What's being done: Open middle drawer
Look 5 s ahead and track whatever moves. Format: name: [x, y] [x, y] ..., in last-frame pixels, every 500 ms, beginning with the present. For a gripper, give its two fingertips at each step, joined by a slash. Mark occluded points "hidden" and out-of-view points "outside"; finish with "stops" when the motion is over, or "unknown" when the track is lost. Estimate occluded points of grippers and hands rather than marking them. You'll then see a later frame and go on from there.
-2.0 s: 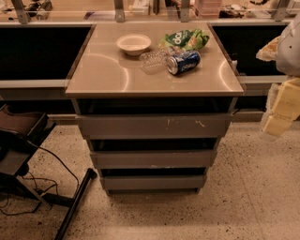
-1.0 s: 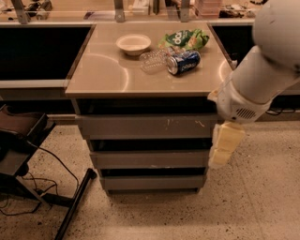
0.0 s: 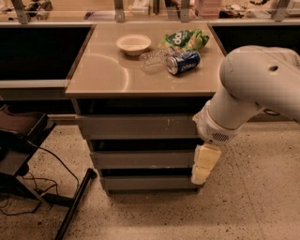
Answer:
robot gripper: [196, 182]/[193, 119] [176, 193]/[181, 136] [165, 189]/[175, 138] [163, 190]/[173, 141] [157, 190]/[168, 145] [155, 188]/[167, 146] [159, 185]/[172, 145] [166, 181]/[181, 141] [167, 181]/[186, 141] [170, 178]/[187, 139] [171, 178]/[187, 139]

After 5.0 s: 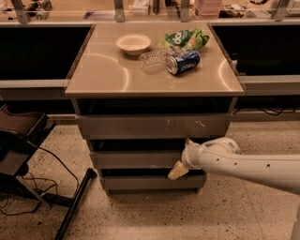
robot gripper: [171, 178]/[187, 139] [169, 176]/[184, 139] [168, 173]/[182, 138] [165, 173]/[180, 140] [163, 173]/[178, 142] [164, 171]/[177, 144] [167, 164]/[173, 150] [167, 166]/[174, 152] [168, 168]/[174, 154] [170, 171]/[176, 157] [170, 171]/[176, 157]

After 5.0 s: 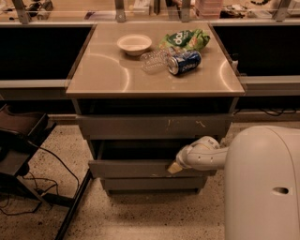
gray drawer: [153, 161] [153, 161] [153, 162] [153, 162] [153, 163] [153, 164] [152, 164] [152, 165] stops
robot gripper: [170, 171]/[176, 157] [170, 172]/[176, 158] [170, 173]/[177, 159] [170, 173]/[177, 159] [170, 174]/[177, 159] [171, 176]/[177, 161] [171, 176]/[177, 162] [171, 177]/[177, 163] [171, 178]/[177, 164] [171, 180]/[177, 165] [172, 183]/[177, 168]

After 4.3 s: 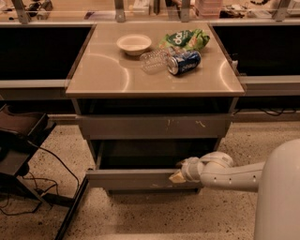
gray drawer: [152, 165] [152, 167] [152, 168] [152, 169] [152, 169] [152, 170] [152, 171] [152, 172] [152, 173] stops
robot gripper: [171, 179]/[177, 165] [171, 182]/[177, 167] [172, 184]/[177, 170] [173, 187]/[178, 172] [173, 188]/[177, 174] [173, 190]/[177, 176] [173, 191]/[178, 177] [173, 193]/[178, 178] [174, 195]/[179, 180] [174, 197]/[179, 182] [174, 199]/[179, 184]

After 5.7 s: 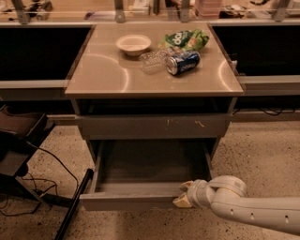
gray drawer: [151, 176] [151, 177] [151, 178] [151, 178] [151, 179] [152, 179] [152, 180] [152, 181] [152, 182] stops
robot gripper: [174, 202]/[180, 187] [174, 204]/[180, 188] [174, 205]/[180, 189] [175, 207]/[181, 190] [175, 208]/[181, 192] [175, 210]/[181, 194] [175, 211]/[181, 195] [176, 214]/[182, 197] [177, 215]/[183, 199] [177, 217]/[183, 200] [177, 218]/[183, 202]

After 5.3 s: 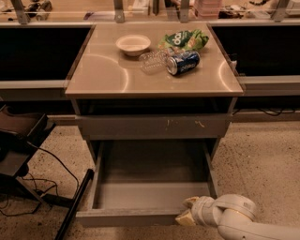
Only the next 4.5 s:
robot gripper: [177, 219]/[183, 203] [177, 221]/[184, 204] [177, 223]/[184, 205] [177, 224]/[184, 206] [177, 226]/[185, 209] [178, 227]/[185, 210] [178, 229]/[186, 211] [177, 232]/[193, 206] [176, 235]/[200, 200] [175, 237]/[205, 196]

